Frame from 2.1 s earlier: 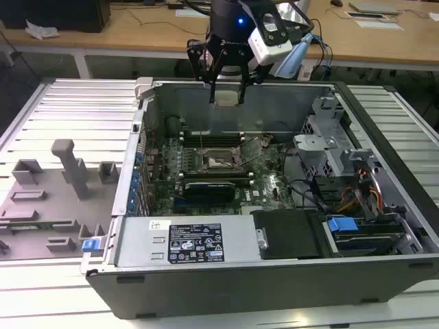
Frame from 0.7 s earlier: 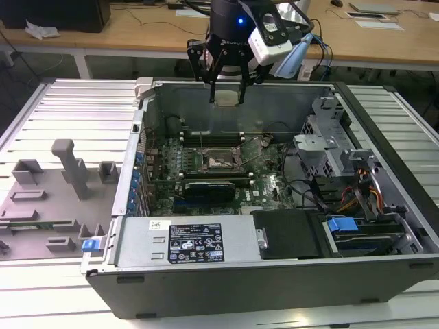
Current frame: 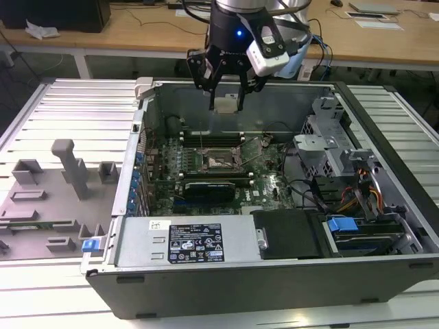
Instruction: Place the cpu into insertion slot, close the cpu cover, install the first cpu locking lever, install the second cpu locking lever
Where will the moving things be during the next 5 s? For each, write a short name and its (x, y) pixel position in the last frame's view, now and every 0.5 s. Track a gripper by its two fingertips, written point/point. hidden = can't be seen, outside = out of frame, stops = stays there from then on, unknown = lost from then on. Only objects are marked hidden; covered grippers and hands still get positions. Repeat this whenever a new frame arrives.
square silver CPU: (226, 106) (226, 109) (226, 113) (226, 115) (226, 117) (226, 118) (226, 119) (227, 120) (227, 121) stops
gripper: (238, 109)/(214, 108) (237, 114)/(214, 112) (238, 117)/(214, 114) (238, 120)/(216, 115) (239, 122)/(217, 116) (239, 123)/(218, 116) (239, 125)/(219, 116) (240, 127)/(221, 117) (239, 129)/(223, 118) stops

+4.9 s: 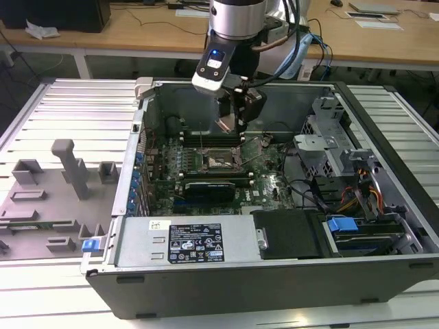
square silver CPU: (227, 123) (227, 126) (228, 128) (229, 131) (229, 133) (228, 135) (227, 137) (226, 139) stops
gripper: (239, 132)/(225, 119) (238, 134)/(227, 120) (238, 136)/(229, 122) (237, 139)/(230, 124) (236, 141)/(231, 126) (234, 143)/(230, 128) (232, 145)/(228, 130) (232, 147)/(227, 132) (231, 149)/(227, 134) stops

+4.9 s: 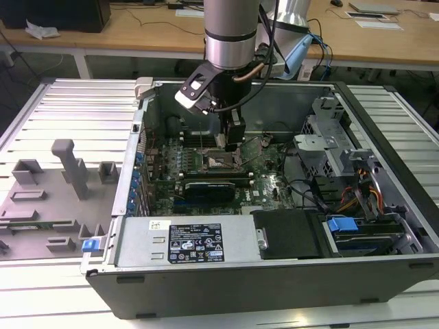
square silver CPU: (226, 141) (225, 143) (225, 144) (224, 145) (223, 146) (223, 148) (222, 150) (222, 151) (222, 152) stops
gripper: (230, 151)/(226, 136) (230, 152)/(225, 137) (229, 153)/(225, 138) (229, 153)/(224, 138) (227, 154)/(223, 140) (226, 157)/(222, 143) (226, 158)/(222, 144) (226, 158)/(221, 144) (225, 160)/(221, 146) (224, 162)/(221, 148) (224, 163)/(221, 149)

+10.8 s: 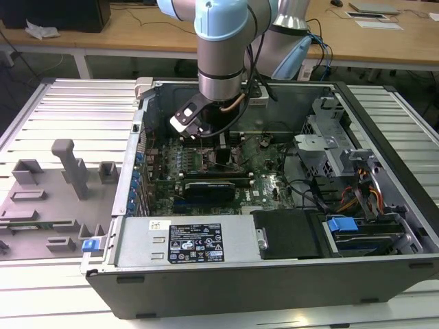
gripper: (221, 168)/(219, 153) (221, 168)/(219, 153) (221, 168)/(219, 153) (221, 168)/(219, 152) (221, 165)/(219, 149) (221, 164)/(219, 147) (221, 162)/(219, 151) (220, 157)/(220, 156) (220, 156)/(220, 156) (220, 154)/(220, 153) (222, 148)/(222, 148)

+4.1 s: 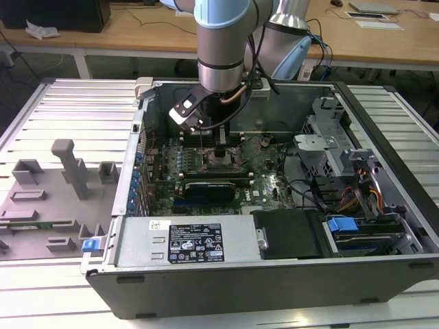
gripper: (220, 156)/(220, 156) (221, 152)/(221, 152) (223, 148)/(223, 148) (224, 145)/(224, 145) (225, 141)/(225, 141) (225, 141)/(225, 140) (225, 141)/(225, 140) (225, 140)/(225, 140) (225, 139)/(225, 139) (231, 139)/(231, 139) (244, 139)/(244, 139)

